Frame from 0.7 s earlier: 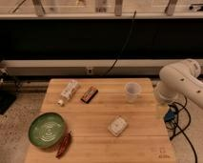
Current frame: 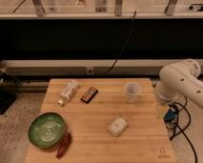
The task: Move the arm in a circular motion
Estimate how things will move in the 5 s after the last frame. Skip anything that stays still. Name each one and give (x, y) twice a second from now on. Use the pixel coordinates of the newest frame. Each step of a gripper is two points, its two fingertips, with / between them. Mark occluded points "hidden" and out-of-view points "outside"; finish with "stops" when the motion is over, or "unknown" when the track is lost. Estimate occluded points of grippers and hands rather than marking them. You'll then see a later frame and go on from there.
robot's right gripper: (159, 118)/(153, 95) (159, 118)/(153, 95) (158, 118)/(152, 95) (155, 113)/(149, 91) (148, 107)/(141, 87) (139, 106)/(132, 87) (136, 107)/(128, 87) (135, 109)/(125, 90) (134, 112)/(125, 92) (135, 113)/(126, 93) (136, 113)/(128, 94)

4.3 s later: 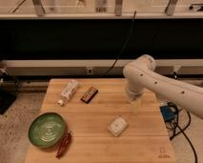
robot's right gripper: (135, 113)/(126, 93) (136, 113)/(127, 94) (136, 114)/(127, 94) (135, 114)/(126, 94) (134, 114)/(125, 95) (133, 111)/(126, 99) (133, 112)/(126, 98) (130, 109)/(127, 103) (130, 106)/(130, 105) stops

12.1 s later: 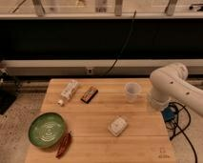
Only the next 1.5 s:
robot's right gripper: (150, 114)/(149, 113) (140, 103)/(139, 102) (122, 103)/(121, 102) (107, 112)/(105, 111)

